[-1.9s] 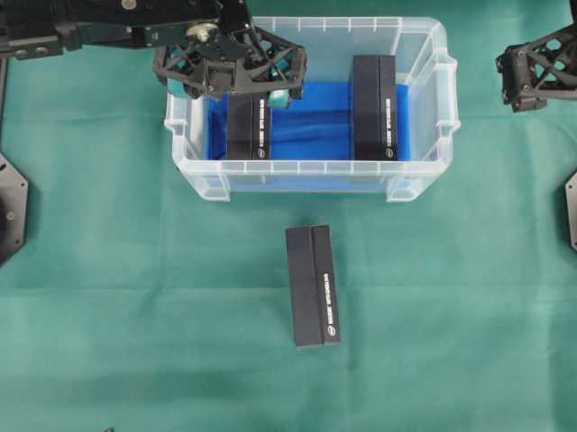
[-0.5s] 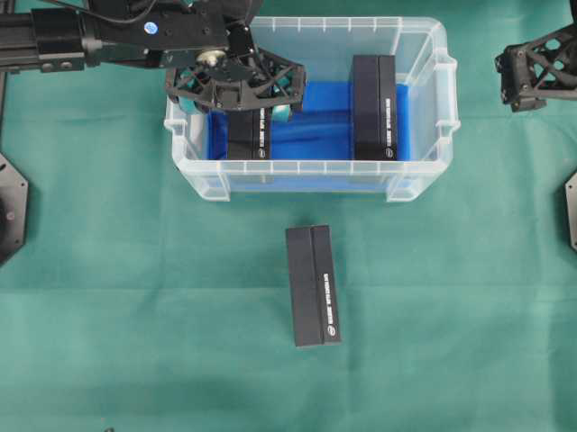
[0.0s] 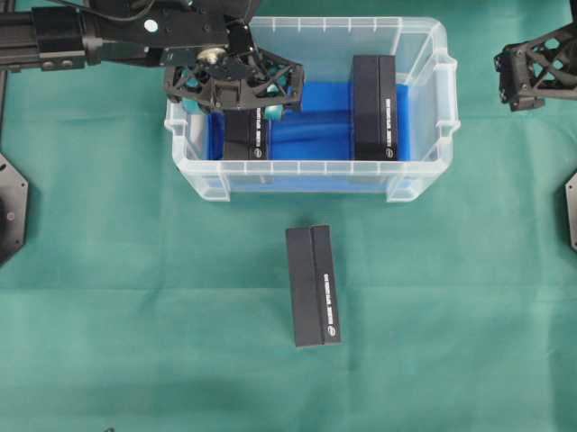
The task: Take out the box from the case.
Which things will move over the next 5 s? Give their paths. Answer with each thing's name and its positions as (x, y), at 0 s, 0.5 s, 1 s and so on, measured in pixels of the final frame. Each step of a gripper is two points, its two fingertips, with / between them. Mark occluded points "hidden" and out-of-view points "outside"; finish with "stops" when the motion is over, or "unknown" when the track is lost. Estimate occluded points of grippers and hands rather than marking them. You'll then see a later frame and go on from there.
black rectangular box: (246, 109) (248, 110) (249, 107) (246, 99) (235, 87) (227, 77) (227, 77) (227, 77) (227, 81) (220, 133) (206, 231)
robot's left gripper: (230, 108)/(268, 112) (232, 110)/(270, 114) (232, 98)/(273, 102) (226, 74)/(270, 78) (209, 44)/(259, 47) (202, 34)/(254, 37) (202, 34)/(253, 37) (201, 34)/(253, 36) (202, 35)/(253, 37) (200, 101)/(252, 105) (178, 231)/(231, 232)

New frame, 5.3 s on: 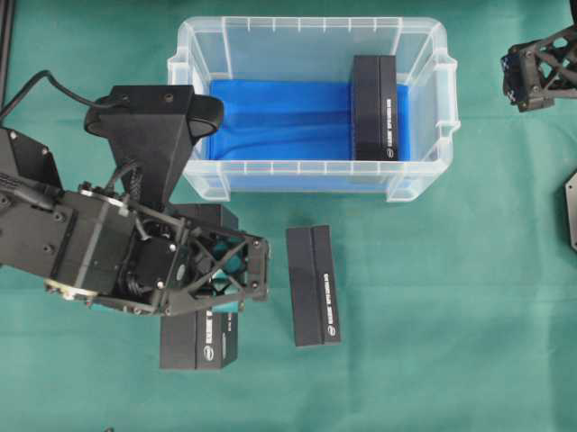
black rectangular box: (199, 286) (212, 284) (209, 286) (208, 285) (211, 286) (206, 285) stops
robot's left gripper: (166, 273)/(221, 274) (188, 275)/(236, 276) (184, 276)/(225, 278) (181, 274)/(221, 276) (172, 278)/(230, 282) (170, 279)/(236, 281) (172, 276)/(242, 278) (150, 264)/(228, 264) (65, 275)/(143, 278) (57, 220)/(132, 222) (39, 94)/(112, 94)

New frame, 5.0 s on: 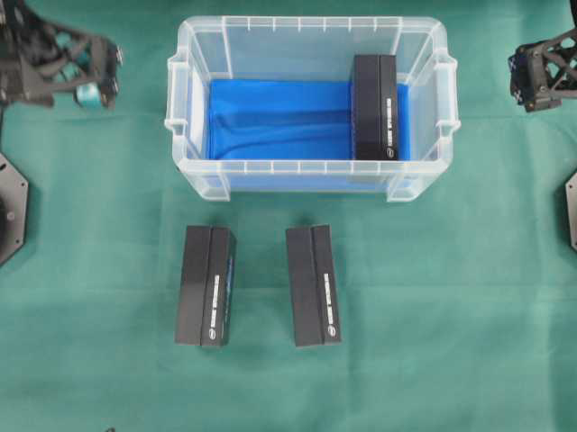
robot's left gripper: (39, 97)/(113, 98) (33, 76)/(106, 77) (33, 78)/(106, 79) (34, 78)/(106, 79) (32, 77)/(105, 80) (32, 77)/(105, 80) (32, 77)/(105, 80) (33, 78)/(105, 81) (33, 79)/(105, 82) (34, 82)/(107, 86) (36, 85)/(108, 90)
robot's right gripper: (513, 81)/outside (513, 80)/outside (513, 81)/outside (461, 79)/(527, 78) (360, 76)/(427, 72) (352, 75)/(419, 71) (352, 75)/(419, 70) (352, 75)/(419, 71) (353, 76)/(419, 71) (352, 88)/(416, 84) (351, 99)/(412, 95)

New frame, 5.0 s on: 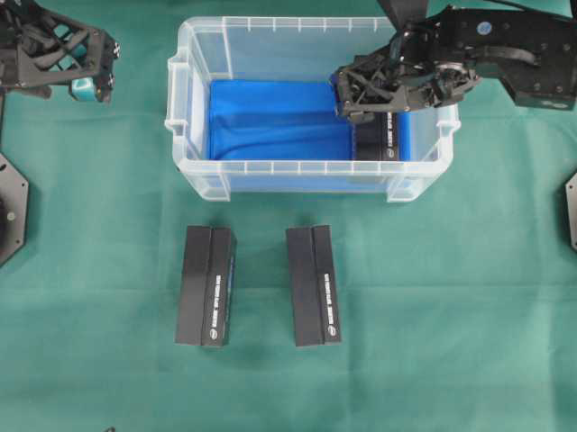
black rectangular box: (374, 108) (372, 109) (371, 110) (373, 110) (375, 110) (381, 107) (398, 102) (410, 92) (420, 85) (424, 83) (424, 83)
robot's left gripper: (36, 85)/(108, 90) (37, 89)/(110, 95) (37, 89)/(110, 95) (37, 90)/(110, 97) (38, 90)/(110, 96) (38, 90)/(110, 97) (42, 88)/(114, 95) (47, 87)/(118, 93) stops
robot's right gripper: (351, 99)/(413, 95) (343, 107)/(402, 102) (344, 107)/(400, 103) (352, 105)/(396, 102) (356, 105)/(400, 104) (360, 98)/(405, 97) (377, 78)/(426, 78) (388, 58)/(442, 59) (400, 44)/(457, 45) stops

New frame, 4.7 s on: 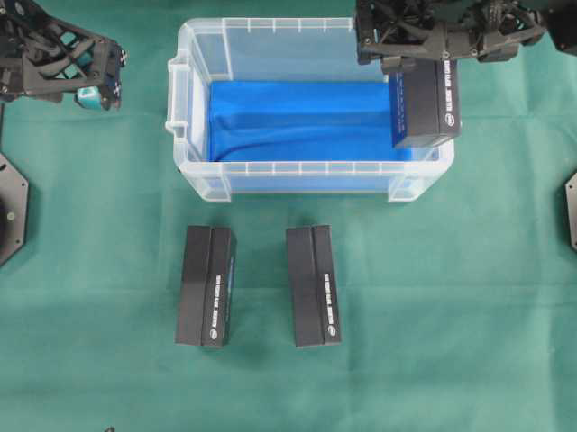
black rectangular box: (424, 83) (424, 83) (424, 82) (425, 134) (426, 187) (422, 219) (418, 251) (413, 278) (402, 287) (406, 286) (403, 283)
robot's right gripper: (400, 45)/(457, 46) (400, 44)/(458, 45) (400, 43)/(458, 44) (396, 75)/(454, 75) (399, 163)/(460, 163) (400, 239)/(462, 236) (402, 240)/(464, 238) (389, 262)/(443, 259) (383, 272)/(430, 269) (388, 271)/(434, 270) (382, 271)/(440, 271)

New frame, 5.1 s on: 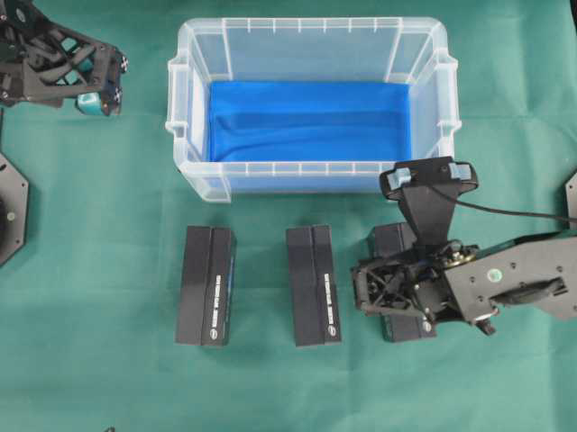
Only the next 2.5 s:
robot's right gripper: (376, 272)/(442, 272) (379, 271)/(442, 272) (393, 259)/(462, 261) (402, 244)/(478, 248) (411, 240)/(487, 243) (486, 240)/(562, 242)

